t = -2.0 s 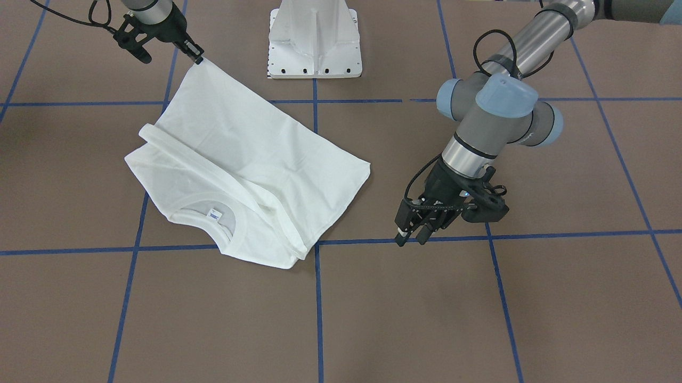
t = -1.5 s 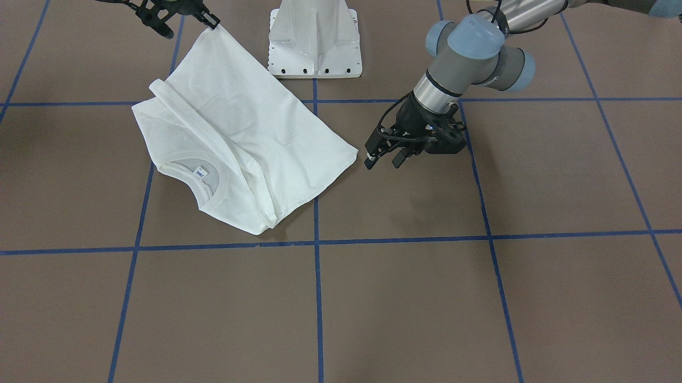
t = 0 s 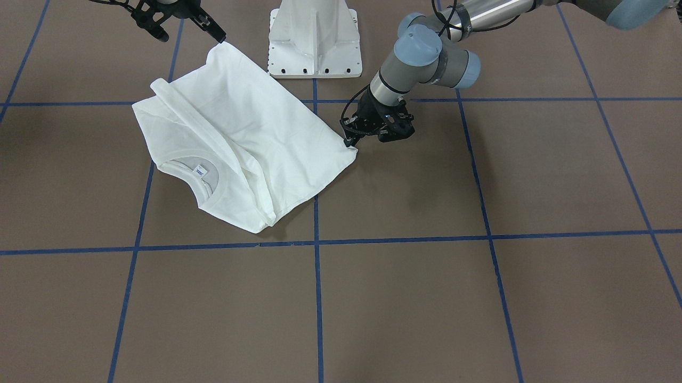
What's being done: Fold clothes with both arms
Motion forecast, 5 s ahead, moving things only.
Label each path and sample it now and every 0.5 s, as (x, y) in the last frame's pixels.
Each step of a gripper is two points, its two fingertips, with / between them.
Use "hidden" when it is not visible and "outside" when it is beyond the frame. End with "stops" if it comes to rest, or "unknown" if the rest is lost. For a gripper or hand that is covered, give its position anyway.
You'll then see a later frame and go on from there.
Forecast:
white T-shirt: (237, 139) (237, 139) (237, 139) (237, 139) (237, 139) (238, 140) (250, 151) (268, 175) (288, 205) (308, 234) (308, 234)
robot's left gripper: (350, 145)/(344, 146) (351, 152)/(350, 152) (356, 162)/(356, 162) (364, 160)/(348, 161) (361, 156)/(343, 157) (348, 150)/(344, 151) (355, 162)/(355, 162) (396, 227)/(395, 227) (388, 307)/(387, 307) (391, 325)/(377, 324) (426, 290)/(399, 286)
robot's right gripper: (223, 39)/(200, 20) (223, 43)/(200, 22) (222, 45)/(199, 24) (223, 50)/(201, 28) (223, 55)/(201, 34) (222, 57)/(200, 35) (218, 61)/(197, 40) (212, 69)/(192, 47) (207, 82)/(188, 61) (222, 101)/(201, 82) (262, 128)/(236, 113)

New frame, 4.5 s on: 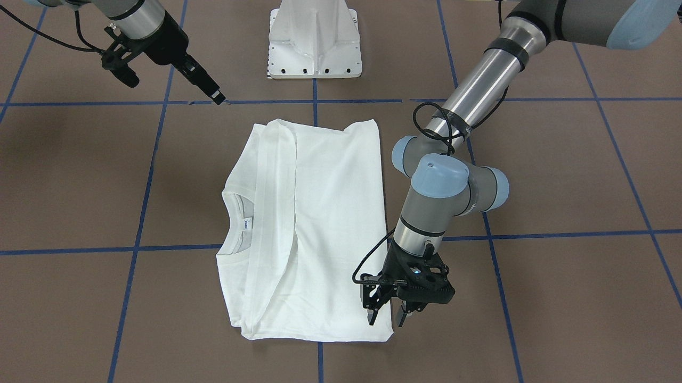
robot's left gripper: (391, 325)/(377, 324) (426, 289)/(399, 285) (459, 255)/(432, 250) (464, 248)/(437, 244) (465, 246)/(438, 242) (465, 244)/(439, 240) (463, 241)/(437, 237) (462, 237)/(436, 233) (474, 216)/(450, 211) stops
robot's right gripper: (222, 101)/(202, 83) (262, 128)/(236, 113) (288, 137)/(254, 132) (294, 135)/(257, 136) (295, 135)/(261, 137) (290, 141)/(256, 143) (240, 134)/(205, 137) (225, 121)/(189, 124) (272, 132)/(236, 136) (298, 142)/(271, 147) (293, 137)/(278, 140)

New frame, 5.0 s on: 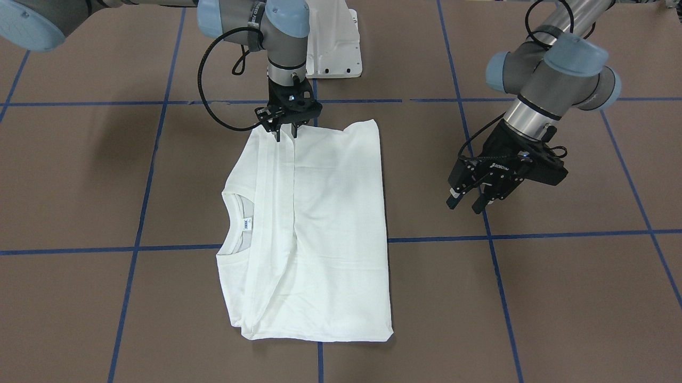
robot's right gripper: (293, 136)/(278, 140) (284, 133)/(275, 135) (271, 126)/(271, 126) (254, 117)/(253, 117) (265, 113)/(241, 116) (274, 116)/(242, 108) (269, 123)/(246, 108) (264, 128)/(245, 111) (261, 130)/(243, 114) (258, 130)/(247, 120) (256, 124)/(255, 123)

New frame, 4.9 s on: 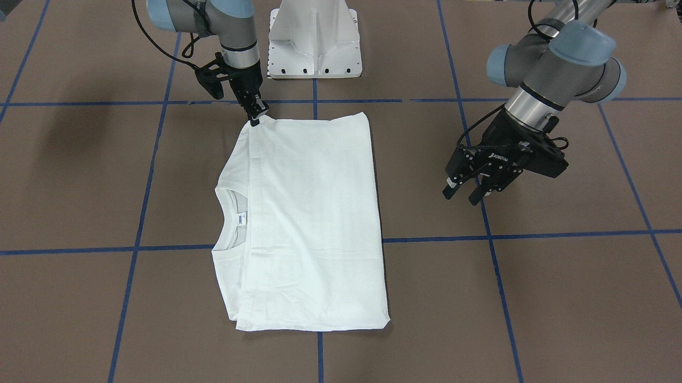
white T-shirt: (304, 226) (303, 224) (303, 222) (303, 220) (303, 220) (303, 219) (304, 208) (308, 187) (309, 181) (309, 182) (310, 202)
robot's left gripper: (470, 203)/(446, 197) (446, 182)/(426, 179) (397, 135)/(377, 133) (386, 122)/(360, 122) (380, 118)/(357, 120) (375, 119)/(360, 120) (366, 117)/(365, 117) (348, 80)/(348, 80) (344, 64)/(343, 64) (360, 99)/(359, 99) (381, 173)/(380, 173)
robot's right gripper: (255, 125)/(255, 124) (264, 117)/(264, 117) (263, 112)/(262, 111) (263, 111)/(262, 110) (264, 110)/(263, 110) (264, 110)/(263, 109) (264, 110)/(263, 109) (266, 93)/(265, 92) (264, 81)/(264, 81) (259, 114)/(258, 114) (249, 183)/(248, 182)

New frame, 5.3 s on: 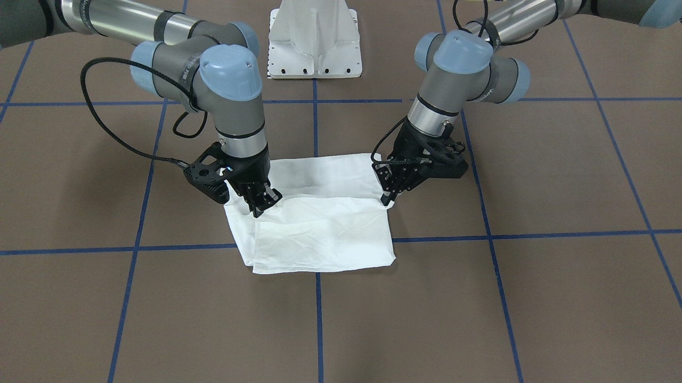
robot's left gripper: (386, 205)/(385, 205) (431, 240)/(416, 241) (481, 254)/(459, 252) (610, 255)/(584, 248) outside outside outside outside outside outside outside
robot's right gripper: (258, 216)/(256, 215) (237, 258)/(213, 245) (141, 283)/(100, 267) outside outside outside outside outside outside outside outside

